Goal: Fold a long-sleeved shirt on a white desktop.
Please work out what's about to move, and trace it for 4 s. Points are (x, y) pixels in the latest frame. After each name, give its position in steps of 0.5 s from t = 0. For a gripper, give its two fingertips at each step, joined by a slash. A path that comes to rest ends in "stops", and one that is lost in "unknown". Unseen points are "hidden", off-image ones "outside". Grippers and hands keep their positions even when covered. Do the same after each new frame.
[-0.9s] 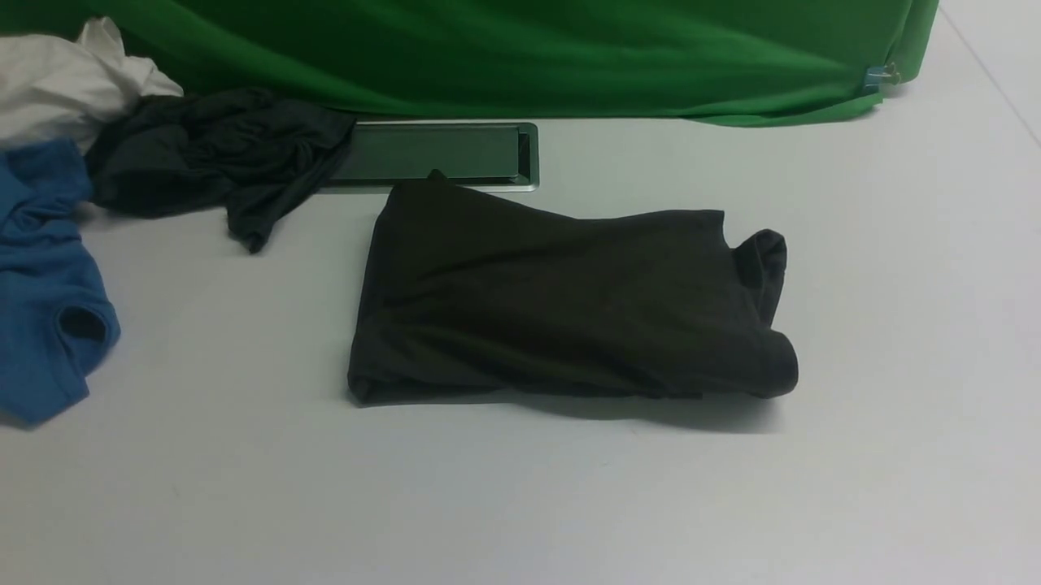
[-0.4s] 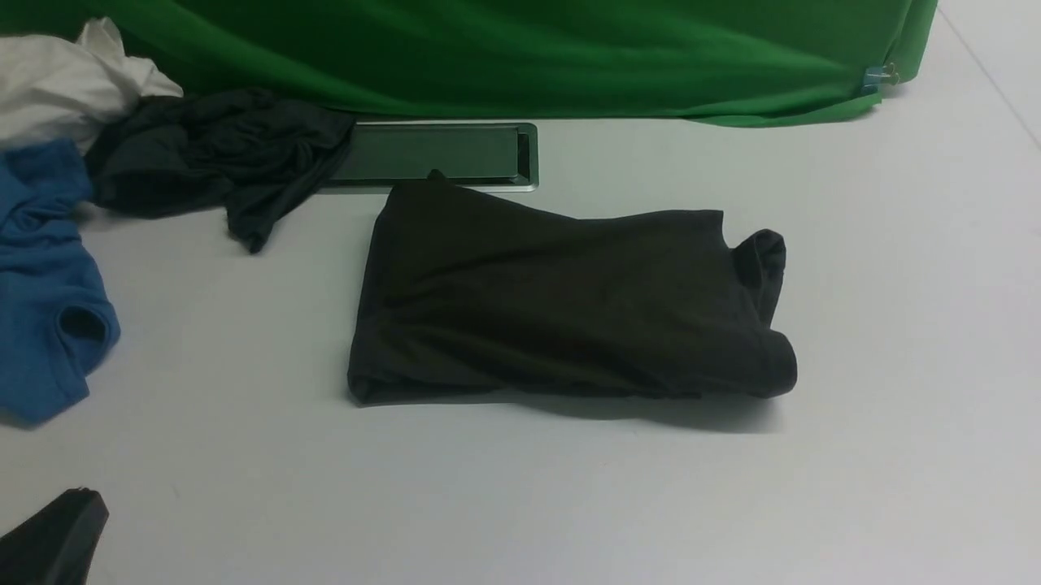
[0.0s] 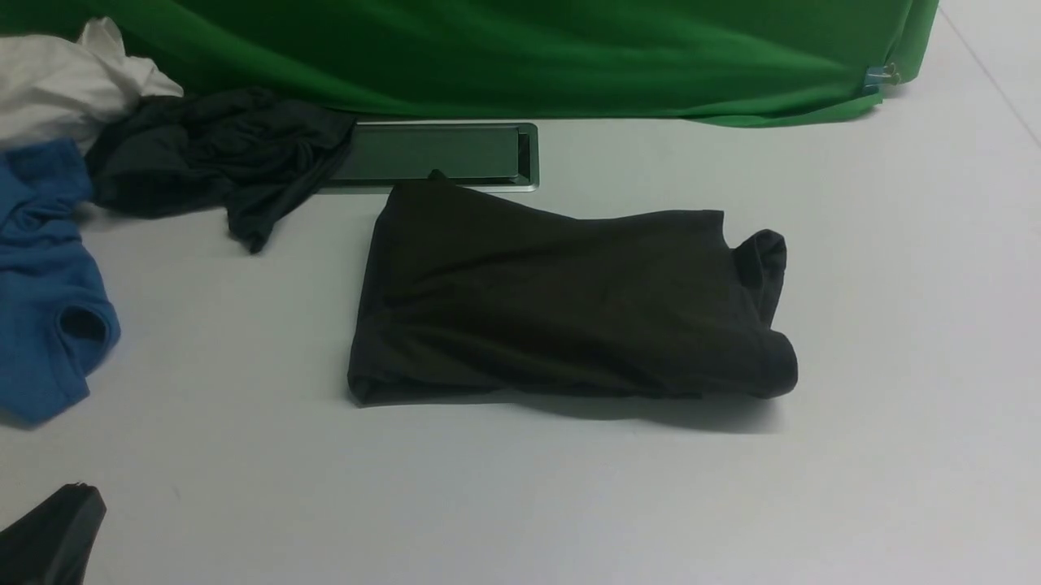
robot's left gripper: (80, 506)/(84, 506) (78, 502)/(82, 503) (78, 502)/(81, 502) (78, 502)/(81, 502) (77, 501)/(81, 502) (77, 501)/(81, 502) (52, 499)/(56, 499) stops

